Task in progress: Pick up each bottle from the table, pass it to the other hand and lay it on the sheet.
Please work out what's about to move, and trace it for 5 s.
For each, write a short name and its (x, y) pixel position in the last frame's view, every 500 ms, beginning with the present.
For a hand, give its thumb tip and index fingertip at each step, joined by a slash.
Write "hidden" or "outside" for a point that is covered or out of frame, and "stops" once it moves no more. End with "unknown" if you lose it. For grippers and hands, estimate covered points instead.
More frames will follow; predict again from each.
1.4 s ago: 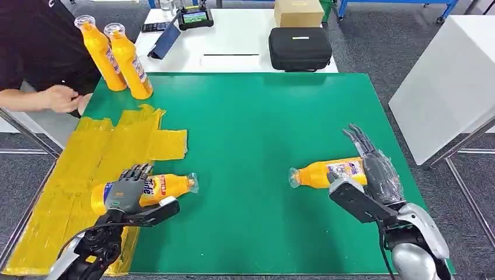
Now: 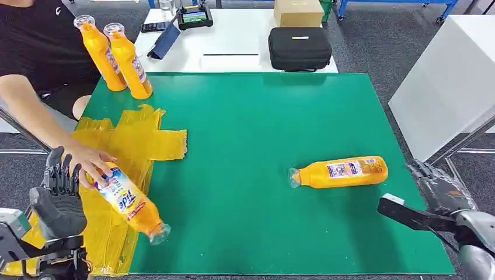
orange drink bottle: (128, 200) (108, 165) (88, 131) (90, 98) (111, 81) stops
orange drink bottle: (340, 172) (340, 172) (340, 172) (340, 172) (339, 173) (324, 169) (289, 158) (255, 147) (219, 140) (182, 136) (159, 144)
left robot hand: (35, 193)/(57, 148) (35, 189)/(59, 146) (34, 186)/(60, 145) (33, 185)/(60, 145) (29, 186)/(57, 148) (43, 186)/(71, 145) (90, 184)/(110, 139) (137, 182)/(150, 133) (169, 179)/(170, 131) (180, 174)/(163, 135) (187, 176)/(168, 142)
right robot hand: (408, 212)/(408, 166) (393, 205)/(393, 163) (378, 199)/(378, 161) (366, 191)/(368, 156) (359, 184)/(365, 155) (340, 185)/(349, 159) (302, 186)/(314, 156) (264, 187)/(279, 153) (230, 188)/(245, 150) (202, 190)/(215, 147) (183, 199)/(196, 155)
human hand: (116, 159)/(111, 174) (103, 147)/(101, 162) (90, 136)/(91, 151) (94, 118)/(99, 132) (107, 99)/(110, 113) (100, 94)/(93, 111) outside outside outside outside outside

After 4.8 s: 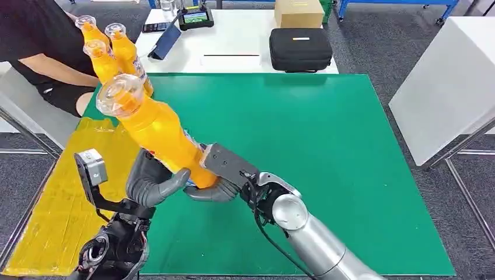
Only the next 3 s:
orange drink bottle: (160, 135) (157, 158) (155, 165) (77, 179) (96, 185) (115, 192) (126, 196)
left robot hand: (187, 171)/(159, 138) (188, 184)/(183, 149) (184, 188)/(175, 157) (119, 186)/(97, 160) (126, 194)/(113, 167) (132, 203)/(128, 173) (136, 208)/(137, 177)
right robot hand: (186, 190)/(196, 145) (180, 212)/(196, 169) (178, 222)/(186, 170) (231, 188)/(239, 148) (268, 185)/(267, 141) (305, 183)/(295, 133) (327, 181)/(312, 129)

